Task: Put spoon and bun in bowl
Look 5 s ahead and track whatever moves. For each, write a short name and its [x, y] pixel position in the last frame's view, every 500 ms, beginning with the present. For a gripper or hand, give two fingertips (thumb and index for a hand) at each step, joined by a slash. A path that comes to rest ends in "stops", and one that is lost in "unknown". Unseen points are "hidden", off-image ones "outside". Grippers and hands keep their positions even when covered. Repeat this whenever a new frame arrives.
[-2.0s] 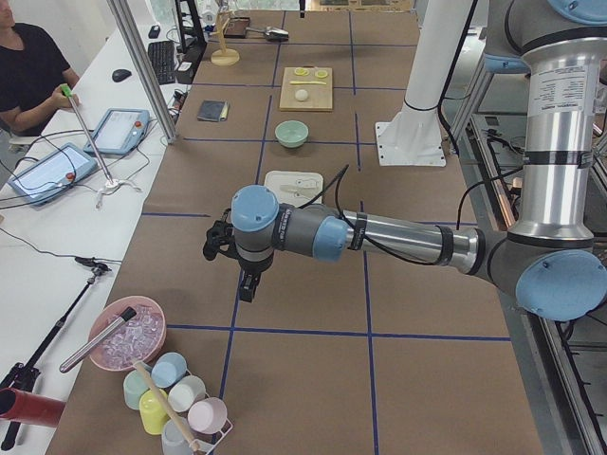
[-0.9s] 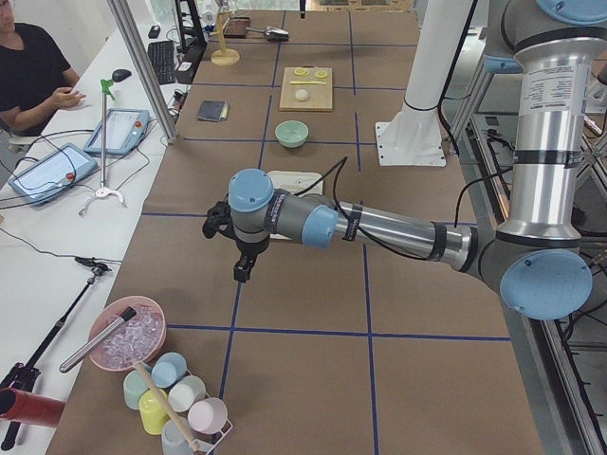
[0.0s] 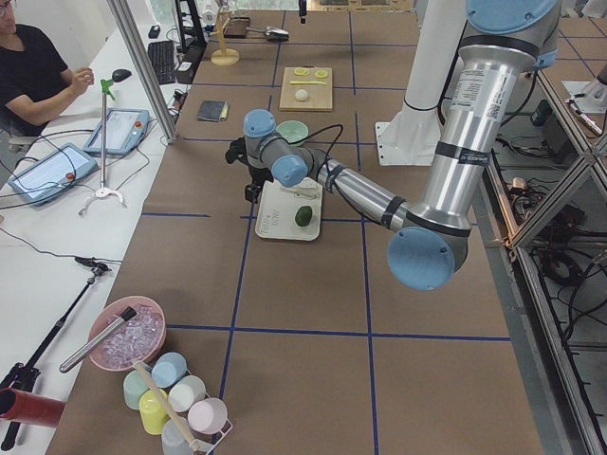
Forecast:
white spoon: [300, 191] [300, 191] [300, 191] [300, 191] [299, 184] [296, 159] [294, 134] [290, 130] hidden hidden hidden
green-handled reacher tool: [103, 146] [103, 146] [103, 146] [102, 146] [101, 145] [100, 143] [99, 141] [106, 136] [111, 131] stops
person's right hand: [84, 72]/[93, 78] [94, 89]/[101, 94] [96, 91]/[105, 98] [96, 89]/[107, 97] [96, 88]/[108, 97] [96, 91]/[107, 98] [97, 93]/[106, 99] [98, 91]/[106, 97] stops
robot's left gripper: [256, 201]/[271, 182] [276, 188]/[287, 171] [284, 194]/[295, 178] [286, 196]/[295, 183] [291, 190]/[291, 189] [288, 163]/[289, 161] [286, 126]/[286, 125] [281, 120]/[282, 119] [280, 131]/[289, 121] [273, 148]/[285, 135] [272, 157]/[285, 144]
robot's right gripper: [303, 24]/[302, 18] [304, 25]/[302, 18] [304, 25]/[301, 19] [303, 25]/[301, 19] [303, 25]/[301, 19] [303, 25]/[301, 19] [303, 24]/[300, 18] [302, 25]/[300, 19] [302, 33]/[300, 28] [297, 64]/[299, 58] [299, 93]/[302, 84]

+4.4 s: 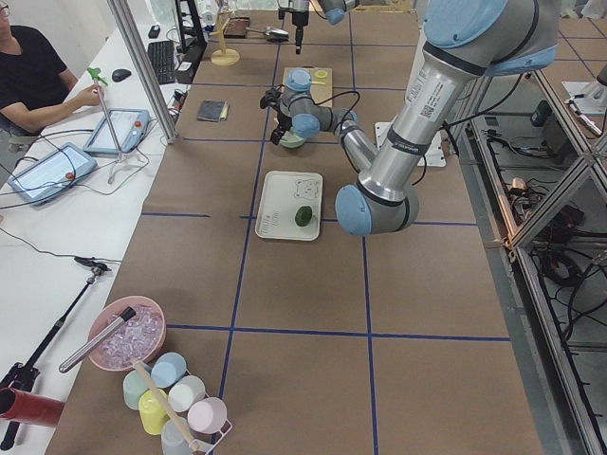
white bun: hidden hidden hidden hidden hidden hidden hidden hidden [293, 95] [295, 113] [297, 131]
green-handled reacher tool: [111, 128] [111, 128] [112, 128] [112, 128] [114, 127] [114, 128] [113, 130] [112, 132] [111, 135] [107, 139] [103, 144]
robot's left gripper: [276, 143]/[287, 130] [272, 157]/[284, 143] [272, 157]/[285, 143] [273, 157]/[285, 143] [273, 157]/[285, 143] [275, 163]/[287, 149] [275, 164]/[288, 150] [275, 165]/[288, 151] [271, 184]/[285, 169] [248, 223]/[267, 207] [232, 268]/[255, 247]
robot's right gripper: [298, 55]/[299, 49] [298, 87]/[301, 80] [303, 99]/[305, 89] [304, 98]/[305, 93] [302, 96]/[302, 94] [295, 107]/[295, 106] [291, 120]/[292, 119] [292, 121]/[297, 115] [293, 90]/[297, 83] [292, 54]/[293, 46] [294, 23]/[292, 15]

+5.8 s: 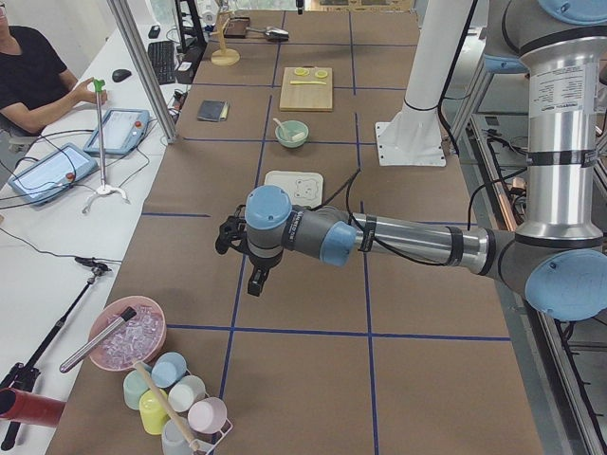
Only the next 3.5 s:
robot's left gripper: [258, 289]/[270, 259] [249, 292]/[262, 263] [257, 301]/[267, 270] [262, 304]/[271, 273] [265, 299]/[274, 269] [267, 301]/[277, 271] [273, 310]/[281, 279] [278, 320]/[287, 288]

